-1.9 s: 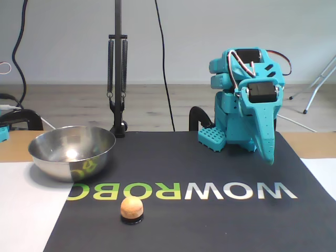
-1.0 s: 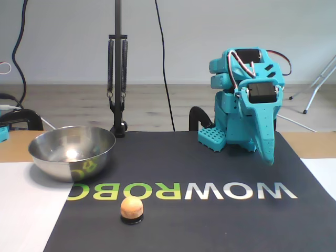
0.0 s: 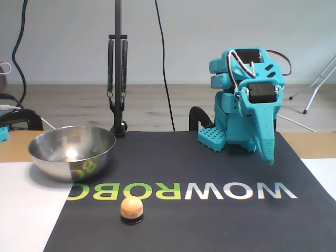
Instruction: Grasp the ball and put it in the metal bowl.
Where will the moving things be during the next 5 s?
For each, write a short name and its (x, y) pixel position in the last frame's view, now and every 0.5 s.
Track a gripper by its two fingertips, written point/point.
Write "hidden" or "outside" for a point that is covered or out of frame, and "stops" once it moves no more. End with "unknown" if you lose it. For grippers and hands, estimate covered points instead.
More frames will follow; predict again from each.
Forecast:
gripper: (267, 162)/(267, 162) (267, 162)/(267, 162) (267, 162)/(267, 162) (266, 164)/(266, 164) (266, 164)/(266, 164) (265, 147)/(265, 147) (248, 130)/(248, 130) (244, 116)/(244, 116) (240, 142)/(240, 142) (236, 149)/(236, 149) (223, 158)/(223, 158)

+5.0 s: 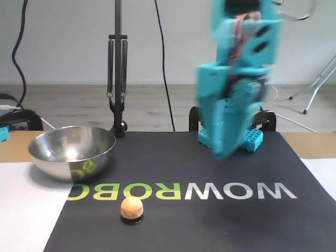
gripper: (223, 158)/(223, 158) (195, 157)/(195, 157) (164, 158)/(164, 158) (145, 165)/(145, 165) (137, 163)/(137, 163) (126, 167)/(134, 172) (124, 168)/(136, 176) (123, 167)/(150, 184) (123, 167)/(149, 185) (123, 167)/(150, 184) (123, 164)/(160, 188)

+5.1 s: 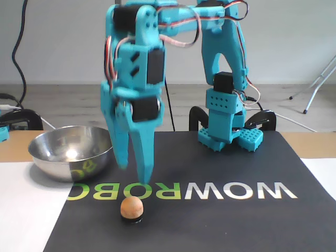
gripper: (124, 165)/(161, 190) (122, 175)/(160, 201) (126, 184)/(163, 212) (127, 185)/(164, 213) (121, 197)/(157, 227) (122, 197)/(159, 227) (130, 205)/(167, 235) (130, 205)/(168, 235) (130, 208)/(155, 228) stops

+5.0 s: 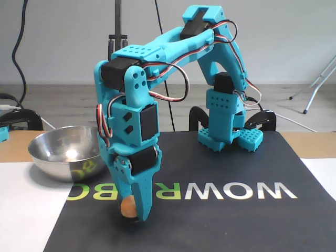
orange ball with black base: (132, 208) (124, 192) (121, 170) (131, 144) (121, 128) (98, 107) (88, 102) (78, 98) (72, 97) (72, 101) (64, 104)
gripper: (130, 208)/(154, 228) (123, 192)/(145, 212) (121, 176)/(140, 194) (130, 150)/(150, 165) (123, 133)/(140, 146) (103, 114)/(110, 124) (93, 107)/(92, 116) (84, 103)/(69, 109) (76, 100)/(46, 98) (78, 108)/(44, 106) (70, 111)/(35, 107)

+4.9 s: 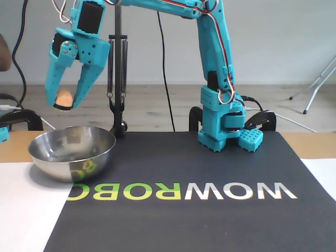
orange ball with black base: (64, 100) (68, 121) (66, 132) (66, 132) (66, 132) (52, 160) (77, 164) (79, 160) stops
gripper: (70, 107)/(35, 102) (75, 127)/(40, 127) (72, 137)/(37, 138) (72, 137)/(37, 139) (72, 137)/(37, 139) (72, 136)/(27, 137) (72, 136)/(26, 137) (72, 138)/(56, 139) (73, 136)/(73, 136) (90, 135)/(90, 135) (125, 122)/(125, 122)

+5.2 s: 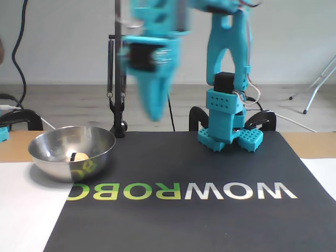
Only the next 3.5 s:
gripper: (151, 122)/(151, 122) (211, 120)/(211, 120) (254, 138)/(254, 138) (258, 141)/(258, 141) (260, 141)/(260, 141) (258, 162)/(258, 162) stops

